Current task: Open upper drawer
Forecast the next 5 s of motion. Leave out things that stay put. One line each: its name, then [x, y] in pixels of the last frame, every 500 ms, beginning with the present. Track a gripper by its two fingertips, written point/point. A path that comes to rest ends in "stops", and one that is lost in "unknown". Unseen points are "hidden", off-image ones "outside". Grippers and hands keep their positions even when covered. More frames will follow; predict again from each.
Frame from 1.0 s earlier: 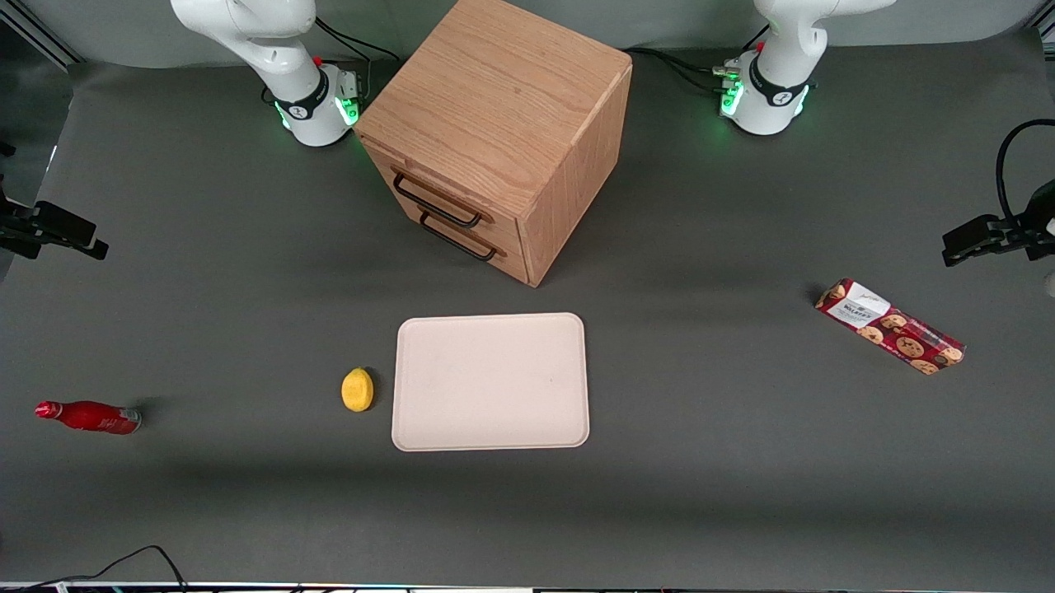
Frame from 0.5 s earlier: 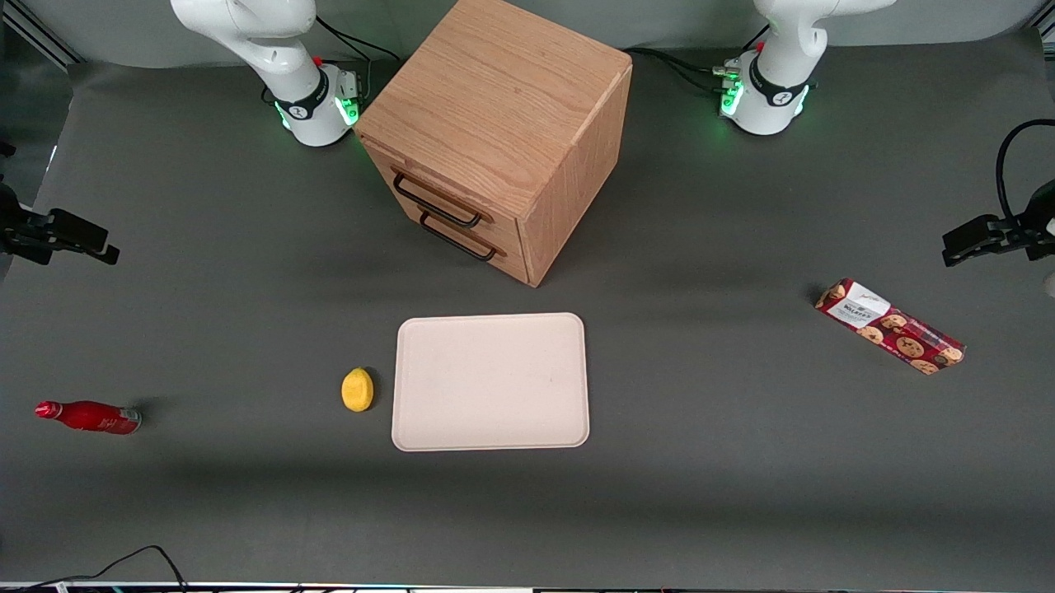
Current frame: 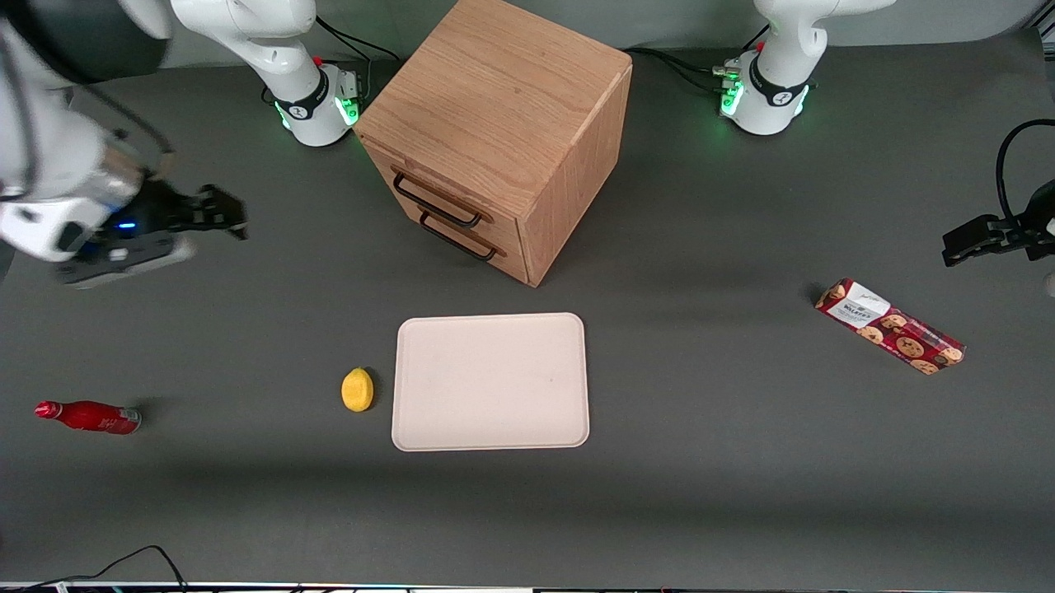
wooden upper drawer with black handle: [490, 145] [490, 145] [490, 145] [490, 145] [489, 146] [486, 151] [483, 156] [472, 169] [451, 193] [433, 212] [419, 228]
gripper: [181, 254]/[243, 235] [304, 243]/[355, 213] [375, 223]/[418, 190] [394, 230]/[434, 197] [398, 237]/[438, 205] [404, 244]/[442, 211] [402, 251]/[441, 219] [388, 267]/[428, 236] [361, 298]/[403, 268] [345, 316]/[388, 286] [322, 334]/[366, 304]

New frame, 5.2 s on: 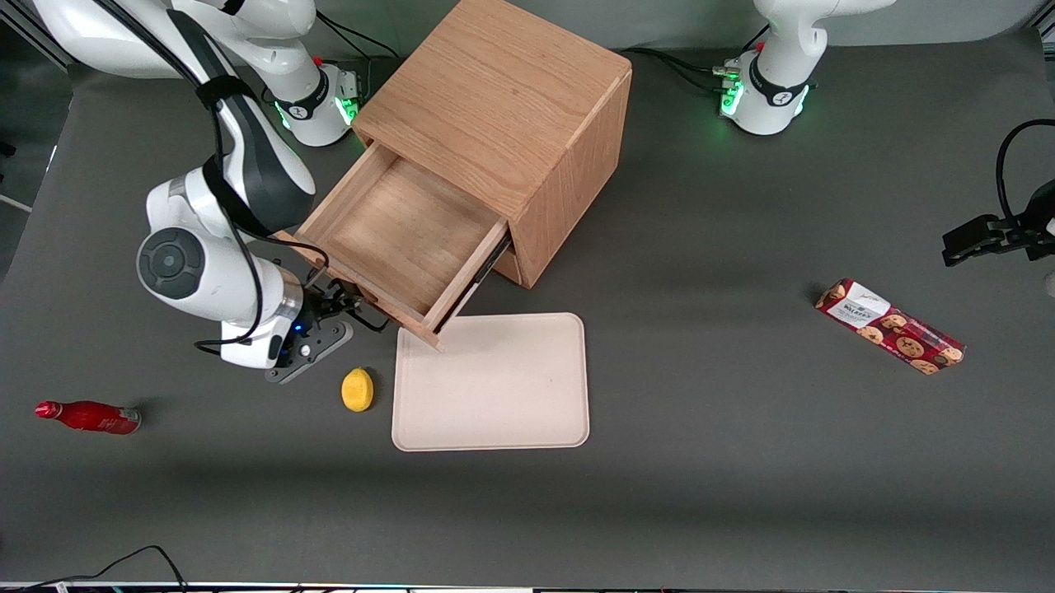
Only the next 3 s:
gripper: [313, 341]/[356, 311] [297, 349]/[342, 319] [296, 352]/[340, 321] [290, 358]/[334, 327] [288, 358]/[332, 327] [236, 351]/[287, 319] [68, 327]/[130, 314]

